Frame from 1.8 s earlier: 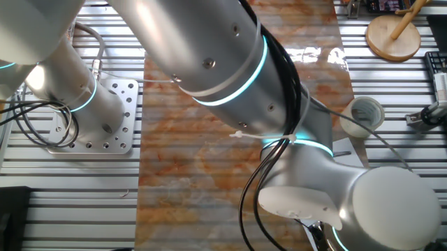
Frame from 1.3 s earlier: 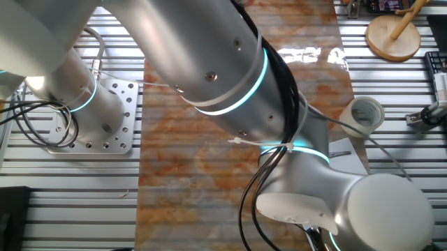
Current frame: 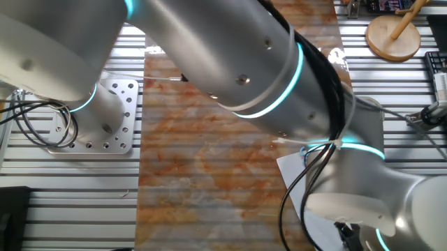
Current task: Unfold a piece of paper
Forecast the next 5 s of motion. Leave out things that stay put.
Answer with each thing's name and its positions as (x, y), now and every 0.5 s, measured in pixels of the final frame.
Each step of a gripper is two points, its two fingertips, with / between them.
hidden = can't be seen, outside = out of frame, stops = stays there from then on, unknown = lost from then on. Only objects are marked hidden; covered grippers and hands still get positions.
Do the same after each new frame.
gripper: (347, 246)/(347, 246) (349, 239)/(349, 239) (353, 229)/(353, 229) (357, 220)/(357, 220) (357, 218)/(357, 218) (359, 217)/(359, 217) (362, 213)/(362, 213) (362, 207)/(362, 207) (364, 206)/(364, 206) (364, 204)/(364, 204) (363, 198)/(363, 198)

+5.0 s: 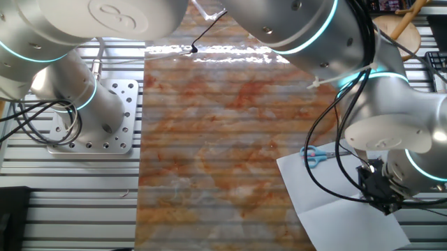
gripper: (363, 198)/(363, 198) (363, 201)/(363, 201) (364, 205)/(364, 205) (364, 219)/(364, 219) (358, 235)/(358, 235) (349, 245)/(349, 245) outside outside outside outside outside

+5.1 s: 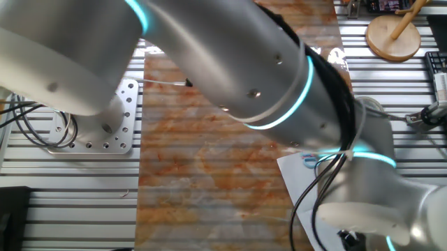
gripper: outside (358, 246)/(358, 246) (365, 242)/(365, 242) (370, 239)/(370, 239) (374, 238)/(374, 238) (376, 235)/(376, 235) (377, 236)/(377, 236) (379, 231)/(379, 231) (381, 218)/(381, 218) (380, 212)/(380, 212) (376, 208)/(376, 208)

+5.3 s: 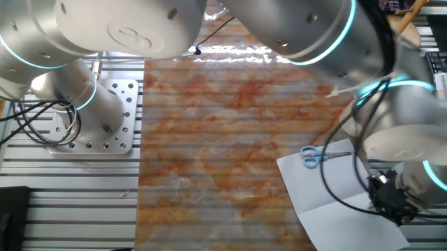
gripper: (372, 208)/(372, 208) (367, 203)/(367, 203) (365, 202)/(365, 202) (366, 199)/(366, 199) (365, 193)/(365, 193) (364, 193)/(364, 193) (364, 194)/(364, 194) (366, 199)/(366, 199) (367, 209)/(367, 209) (367, 227)/(367, 227) (363, 243)/(363, 243)

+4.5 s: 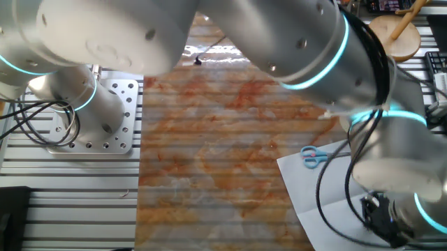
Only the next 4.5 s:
gripper: (367, 227)/(367, 227) (363, 243)/(363, 243) outside outside outside outside outside stops

